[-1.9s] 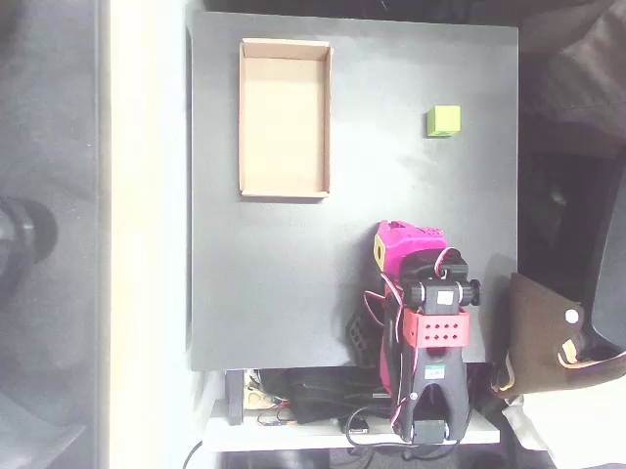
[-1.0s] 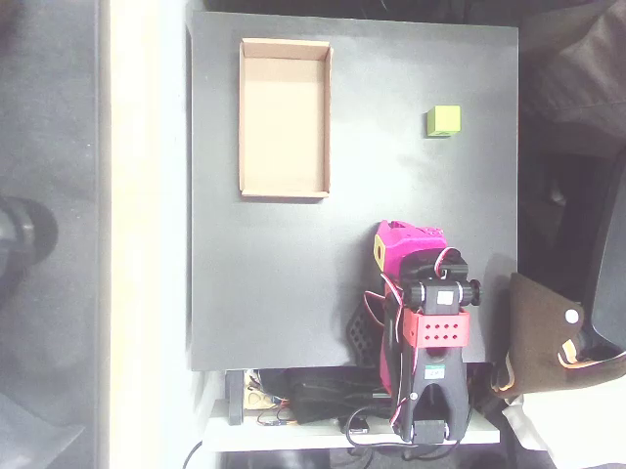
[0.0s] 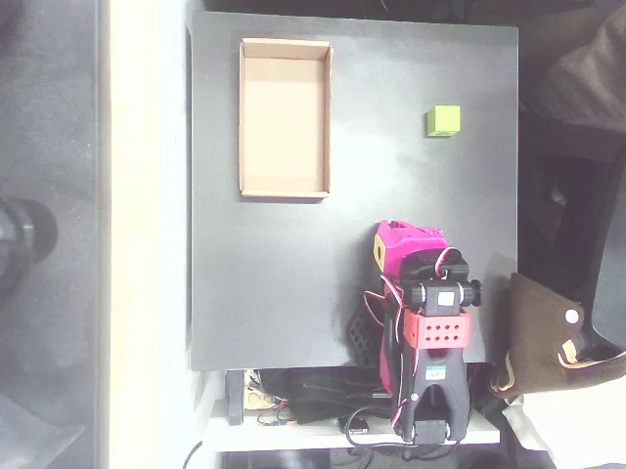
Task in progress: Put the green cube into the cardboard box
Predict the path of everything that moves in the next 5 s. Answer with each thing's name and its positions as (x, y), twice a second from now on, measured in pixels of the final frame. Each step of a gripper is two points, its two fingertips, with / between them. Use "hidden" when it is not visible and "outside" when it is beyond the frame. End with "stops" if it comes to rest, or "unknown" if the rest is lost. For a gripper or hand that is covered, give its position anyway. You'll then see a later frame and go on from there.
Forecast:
gripper: (387, 224)/(388, 225) (404, 196)/(404, 196) (425, 124)/(425, 124) (429, 62)/(429, 62) (454, 75)/(454, 75) (451, 82)/(487, 92) (441, 99)/(486, 112) (435, 89)/(478, 101) (424, 108)/(466, 119) (423, 115)/(464, 126) (420, 115)/(461, 126)

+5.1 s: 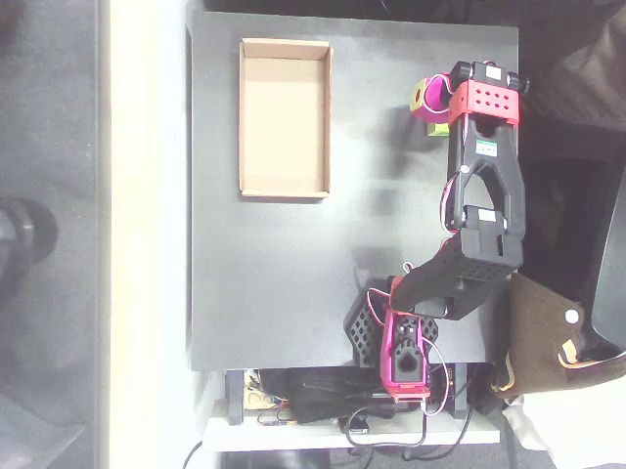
green cube: (443, 121) (437, 121) (434, 121) (450, 94) (471, 59) (409, 48) (287, 85) (268, 100) hidden hidden hidden
gripper: (420, 115)/(461, 126) (420, 116)/(445, 122) (420, 115)/(438, 120) (440, 81)/(459, 86) (477, 41)/(501, 48) (384, 34)/(411, 32) (265, 80)/(290, 67) (249, 99)/(270, 87) (263, 129)/(280, 118) (269, 143)/(285, 133) (270, 144)/(286, 135)

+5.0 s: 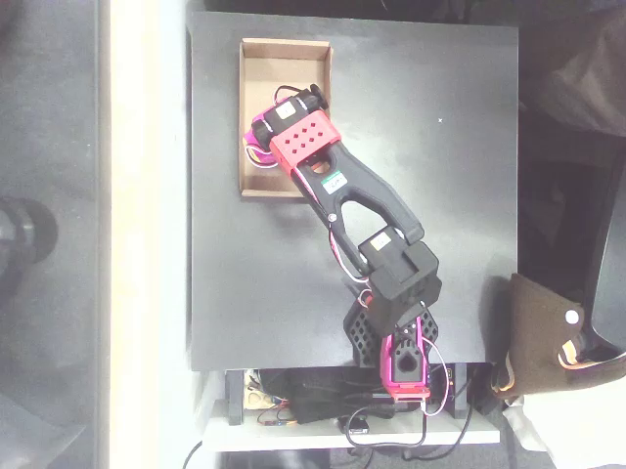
gripper: (270, 144)/(286, 135) (270, 144)/(306, 123) (259, 120)/(300, 96) (260, 83)/(315, 51) (380, 37)/(451, 22) outside (455, 74)/(479, 76) (419, 134)/(424, 134) (400, 163)/(400, 163) (391, 185)/(391, 185) (386, 218)/(386, 218)

